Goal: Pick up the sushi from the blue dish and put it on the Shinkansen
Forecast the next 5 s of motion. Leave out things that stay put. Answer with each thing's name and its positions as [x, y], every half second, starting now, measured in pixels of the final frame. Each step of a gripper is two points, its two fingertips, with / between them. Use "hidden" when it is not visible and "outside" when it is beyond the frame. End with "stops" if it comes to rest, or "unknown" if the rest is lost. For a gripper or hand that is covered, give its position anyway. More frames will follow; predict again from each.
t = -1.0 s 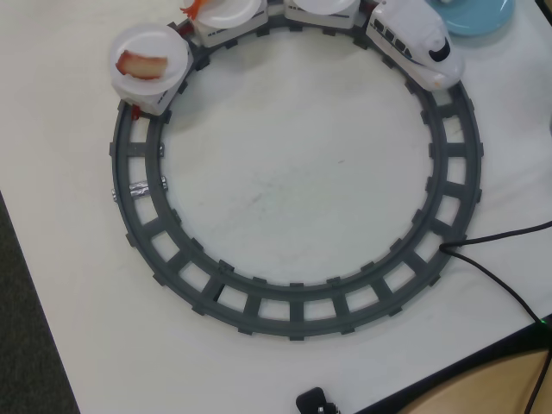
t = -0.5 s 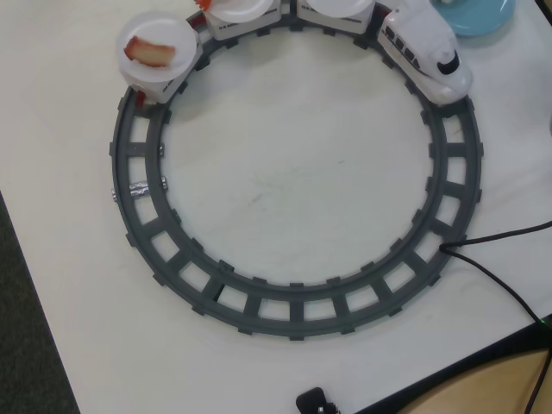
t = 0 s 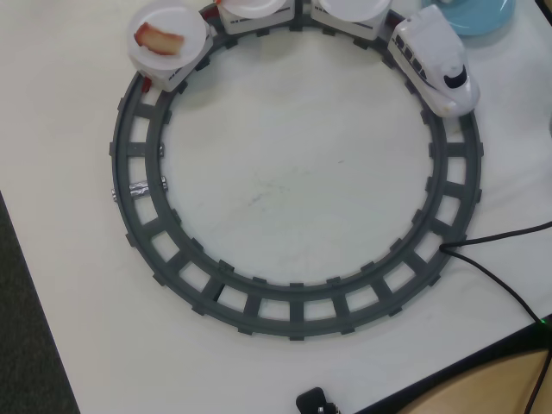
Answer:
yellow egg sushi: [446, 0] [446, 0] [446, 0] hidden hidden hidden hidden [493, 62] [477, 63] [461, 74] [457, 83]
white toy Shinkansen locomotive: [435, 62] [442, 75] [449, 89] [454, 104] [459, 120] [461, 135] [463, 151] [463, 166] [461, 181] [458, 196] [453, 208]
white train car with plate: [351, 9] [366, 14] [380, 19] [394, 25] [407, 31] [418, 39] [429, 48] [439, 59] [447, 72] [454, 85] [459, 98]
white train car with plate: [256, 5] [271, 3] [285, 1] [300, 1] [315, 2] [329, 4] [344, 8] [359, 11] [373, 16] [386, 21] [398, 26]
white train car with plate: [169, 45] [181, 35] [192, 26] [205, 20] [219, 15] [234, 10] [249, 7] [264, 3] [279, 2] [292, 1] [305, 1]
red-edged white sushi: [159, 40] [170, 28] [181, 17] [194, 9] [209, 4] [224, 1] [233, 0] hidden hidden hidden hidden
white robot gripper: outside outside outside outside outside outside outside [483, 54]/[495, 72] [468, 57]/[483, 73] [451, 68]/[469, 83] [451, 65]/[470, 88]

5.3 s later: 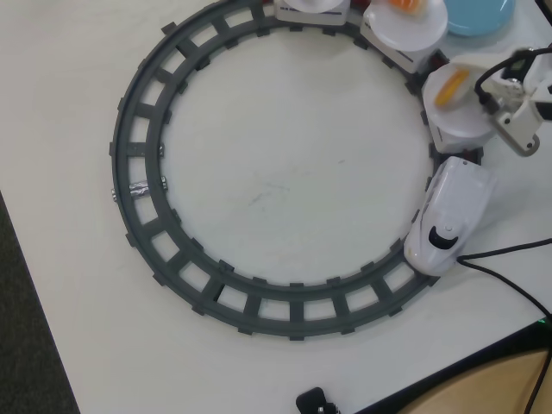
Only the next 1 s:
yellow egg sushi: [454, 89] [458, 102] [463, 115]
white toy Shinkansen locomotive: [449, 216] [441, 229] [433, 241]
white train car with plate: [461, 106] [465, 121] [468, 136]
white train car with plate: [405, 29] [417, 38] [428, 47]
white train car with plate: [313, 2] [327, 4] [341, 7]
orange shrimp sushi: [404, 2] [415, 11] [426, 21]

